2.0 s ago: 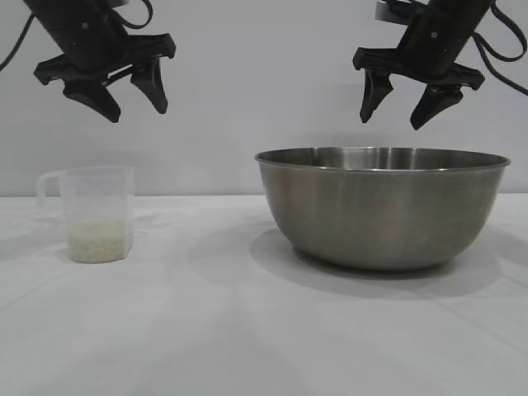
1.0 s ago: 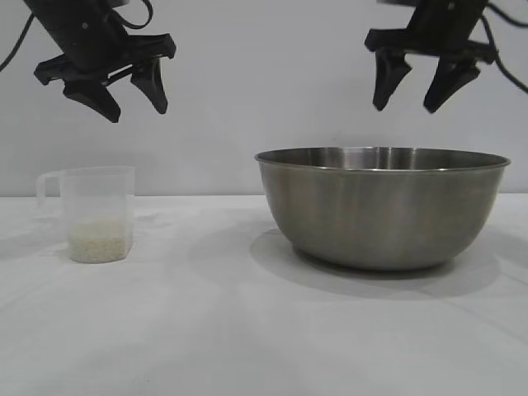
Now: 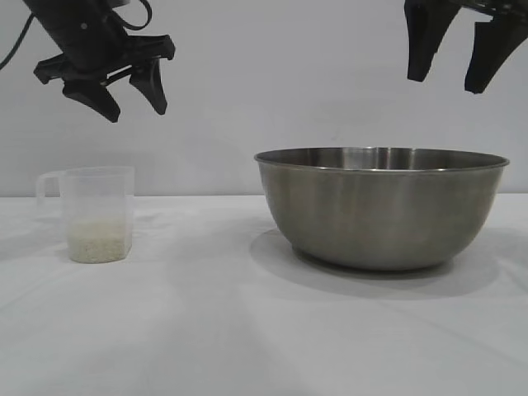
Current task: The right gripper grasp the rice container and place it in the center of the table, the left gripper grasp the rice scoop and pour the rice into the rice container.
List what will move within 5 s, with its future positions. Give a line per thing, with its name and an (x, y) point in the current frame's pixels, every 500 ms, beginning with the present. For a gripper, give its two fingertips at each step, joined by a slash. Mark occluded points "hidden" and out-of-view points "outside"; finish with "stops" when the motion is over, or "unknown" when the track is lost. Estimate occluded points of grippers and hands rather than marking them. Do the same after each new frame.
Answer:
stainless steel bowl: (382, 207) (382, 207) (382, 207) (376, 205) (316, 205) (294, 209) stops
right gripper: (416, 80)/(474, 92) (413, 137)/(476, 148) (435, 183)/(497, 191) (463, 185)/(474, 186) (414, 181)/(426, 183) (381, 179)/(422, 188) (406, 116)/(471, 119) (477, 40)/(526, 43) outside outside outside

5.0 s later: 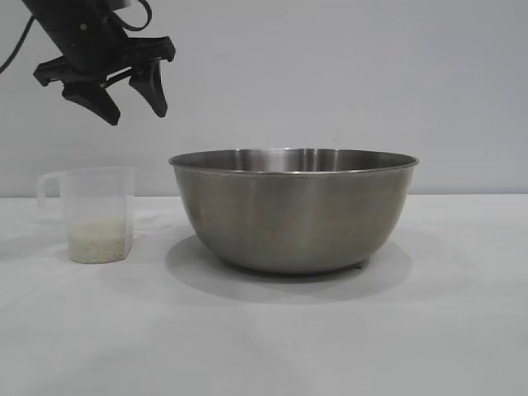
left gripper: (115, 124)/(163, 116) (115, 125)/(163, 117) (113, 125)/(160, 120) (111, 127)/(158, 123) (104, 92)/(151, 88) (59, 76)/(109, 71) (2, 24)/(58, 18) outside outside outside outside

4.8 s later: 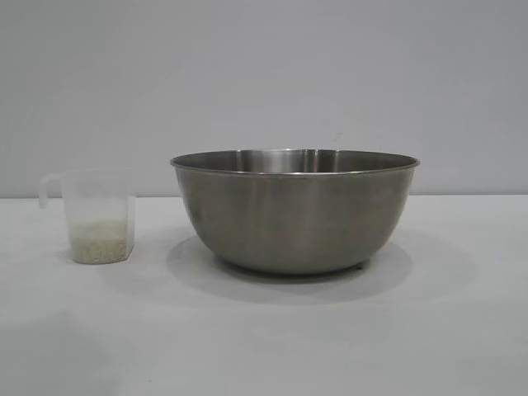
clear plastic measuring cup: (95, 214) (95, 214) (95, 214) (95, 214) (95, 214) (95, 214) (95, 214) (95, 214) (97, 214) (104, 214) (119, 213)
left gripper: outside outside outside (6, 221)/(0, 202) (35, 197)/(29, 173) (40, 182)/(34, 179) (45, 167)/(40, 185) (56, 182)/(49, 205) (73, 200)/(60, 218) (93, 196)/(72, 209) (113, 200)/(96, 200)

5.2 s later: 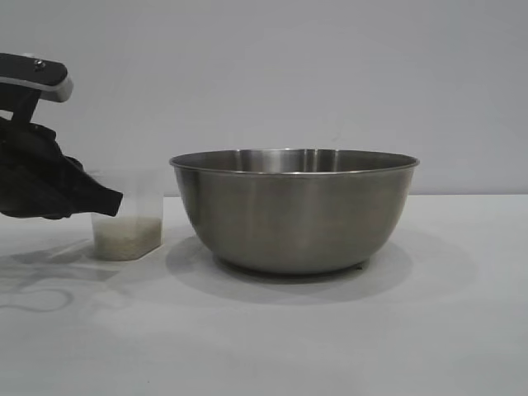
clear plastic measuring cup: (125, 213) (125, 178) (182, 87) (221, 63) (232, 72) (249, 84) (252, 89) (254, 93) (255, 95) (259, 77) (209, 64)
left gripper: (119, 204)/(106, 199) (123, 164)/(111, 159) (169, 48)/(159, 50) (218, 4)/(209, 14) (244, 17)/(234, 27) (274, 21)/(265, 32) (285, 22)/(278, 34) (293, 24)/(286, 37) (295, 25)/(289, 39) (281, 17)/(273, 29) (200, 18)/(192, 22)

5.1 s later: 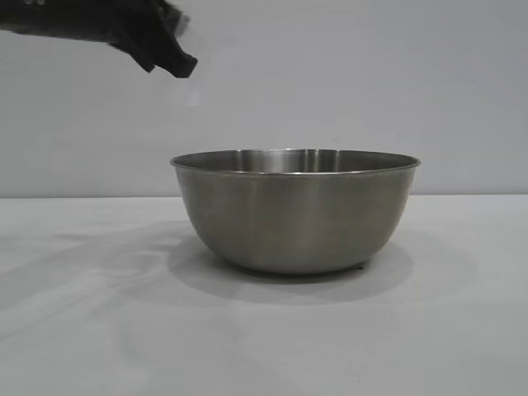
clear plastic measuring cup: (200, 62) (115, 84) (84, 148) (94, 198) (100, 204) (108, 205) stops
left gripper: (186, 19)/(177, 21) (133, 65)/(122, 66) (90, 120)/(80, 123) (100, 168)/(89, 169) (93, 172)/(80, 178) (58, 168)/(54, 188) (35, 126)/(27, 87) (12, 75)/(0, 37) outside outside outside

